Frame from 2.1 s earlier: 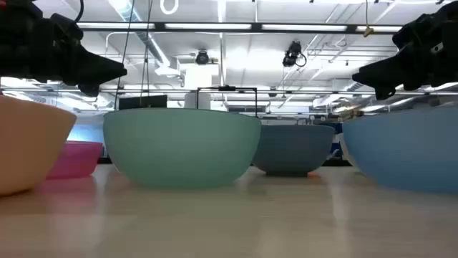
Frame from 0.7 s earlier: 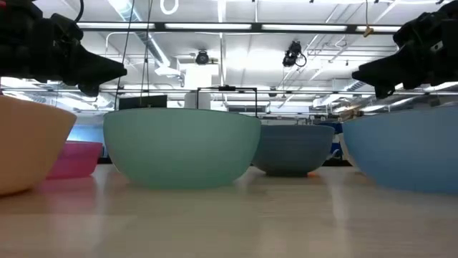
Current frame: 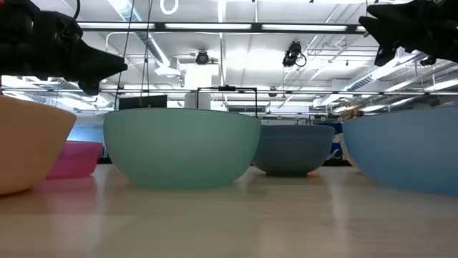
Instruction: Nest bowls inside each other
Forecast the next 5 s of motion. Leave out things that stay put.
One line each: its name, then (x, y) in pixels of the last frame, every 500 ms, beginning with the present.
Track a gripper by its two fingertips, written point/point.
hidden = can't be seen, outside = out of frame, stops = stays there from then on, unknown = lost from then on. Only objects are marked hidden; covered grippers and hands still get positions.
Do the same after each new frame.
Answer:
light blue bowl: (422, 149) (422, 149) (422, 149) (422, 149) (422, 149) (422, 149) (422, 149) (422, 149) (424, 149) (412, 125) (324, 40)
robot's left gripper: (126, 66)/(123, 60) (125, 53)/(122, 47) stops
robot's right gripper: (366, 11)/(359, 19) (352, 32)/(349, 39) (329, 42)/(329, 46) (385, 55)/(383, 60) (454, 77)/(453, 80) (440, 112)/(441, 115) (439, 115)/(445, 120) (449, 117)/(454, 121) (454, 143)/outside (444, 150)/(444, 150) (286, 72)/(286, 72)

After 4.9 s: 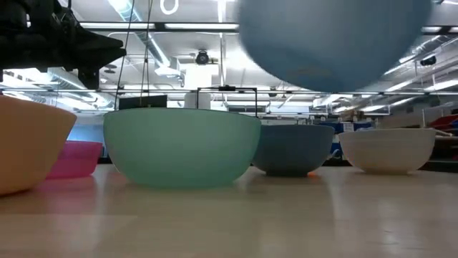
light blue bowl: (335, 33) (279, 70) (223, 108) (189, 133) (188, 130) (185, 120) stops
robot's left gripper: (125, 51)/(122, 44) (125, 51)/(122, 43) (125, 51)/(122, 43) (125, 50)/(122, 43) (125, 48)/(121, 40) (125, 48)/(121, 40) (125, 48)/(121, 40) (112, 65)/(106, 55) (84, 35)/(72, 19) (91, 45)/(80, 30) (93, 34)/(82, 19)
robot's right gripper: (318, 73)/(318, 73) (218, 78)/(218, 78) (210, 94)/(211, 95) (205, 86)/(211, 93) (196, 86)/(201, 90) (198, 111)/(202, 112) (160, 55)/(165, 63) (159, 41)/(162, 51) (216, 94)/(220, 94) (202, 89)/(206, 91) (130, 59)/(134, 67)

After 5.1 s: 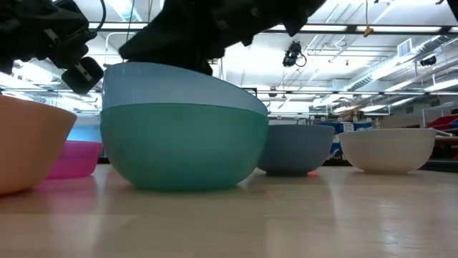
light blue bowl: (184, 120) (184, 120) (184, 125) (183, 132) stops
orange bowl: (14, 144) (14, 144) (14, 144) (14, 144) (14, 144) (14, 144) (14, 144) (14, 144) (14, 144) (17, 140) (26, 111)
robot's left gripper: (93, 33)/(82, 18) (94, 28)/(83, 13) (95, 29)/(83, 13) (96, 27)/(84, 12) (102, 43)/(95, 30) (23, 70)/(9, 53) outside outside outside outside outside
robot's right gripper: (124, 53)/(128, 63) (119, 51)/(122, 62) (123, 54)/(126, 66) (121, 61)/(123, 71) (217, 50)/(219, 52) (296, 48)/(297, 49) (318, 21)/(319, 22) (320, 19)/(321, 20) stops

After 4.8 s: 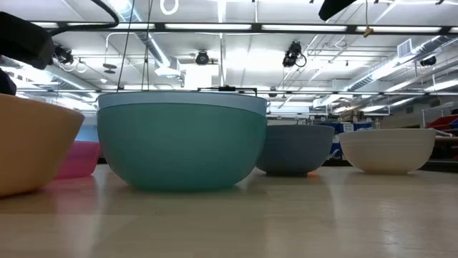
orange bowl: (20, 144) (33, 74) (101, 23) (147, 86) (178, 125) stops
dark gray-blue bowl: (290, 150) (290, 150) (290, 150) (290, 150) (290, 150) (290, 150) (290, 150) (289, 150) (272, 126) (240, 83) (207, 39)
robot's left gripper: outside outside (133, 30)/(133, 29) (173, 74)/(173, 74) (183, 73)/(183, 66) (165, 16)/(165, 7) (130, 11)/(129, 3) (130, 10)/(129, 3) (131, 10)/(130, 3) (130, 13)/(129, 6) (122, 34)/(121, 32)
robot's right gripper: (322, 16)/(323, 17) (322, 16)/(322, 17) (320, 16)/(320, 17) (316, 16)/(317, 17) (325, 62)/(326, 62) (291, 90)/(292, 91) (308, 91)/(304, 97) (320, 123)/(313, 123) (313, 164)/(307, 159) (285, 116)/(285, 116) (196, 3)/(196, 3)

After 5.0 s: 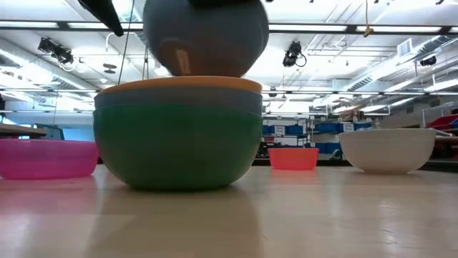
orange bowl: (179, 122) (179, 120) (180, 118) (180, 118) (180, 118) (180, 118) (180, 118) (180, 117) (180, 116) (180, 114) (180, 111)
dark gray-blue bowl: (205, 36) (197, 65) (189, 95) (186, 107) (186, 107) (186, 107) (186, 107) (186, 105) (185, 103) (185, 101) (185, 99)
dusty pink bowl: hidden hidden hidden hidden hidden hidden hidden hidden hidden (185, 51) (185, 65)
robot's left gripper: (122, 35)/(121, 32) (116, 41)/(114, 44) (115, 76)/(112, 82) (123, 109)/(114, 114) (122, 118)/(112, 120) (128, 132)/(119, 134) (127, 140)/(126, 140) (136, 109)/(136, 109) (144, 19)/(144, 19) (151, 37)/(150, 36) (139, 4)/outside
robot's right gripper: (193, 6)/(193, 6) (197, 15)/(194, 31) (202, 13)/(199, 31) outside outside outside outside (306, 20)/(307, 24) (325, 35)/(328, 37) (337, 54)/(340, 55) (344, 67)/(347, 67)

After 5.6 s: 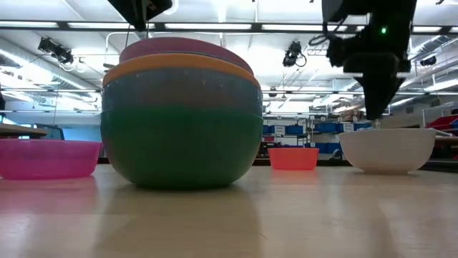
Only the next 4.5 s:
white bowl: (387, 150) (386, 150) (377, 150) (378, 150) (379, 150) (282, 57) (228, 42) (198, 60) (198, 65) (198, 67)
robot's left gripper: (143, 29)/(136, 24) (132, 23)/(127, 19) (131, 14)/(127, 10) (132, 14)/(127, 10) (133, 15)/(128, 11) (111, 31)/(107, 29) (127, 31)/(124, 30) (135, 34)/(132, 34) (146, 81)/(141, 82) (162, 108)/(156, 110)
robot's right gripper: (369, 120)/(373, 118) (361, 132)/(369, 130) (345, 129)/(353, 130) (336, 127)/(345, 130) (355, 153)/(357, 154) (267, 30)/(267, 30) (214, 3)/(214, 3) (211, 18)/(211, 35) outside/(267, 3) outside/(277, 9)

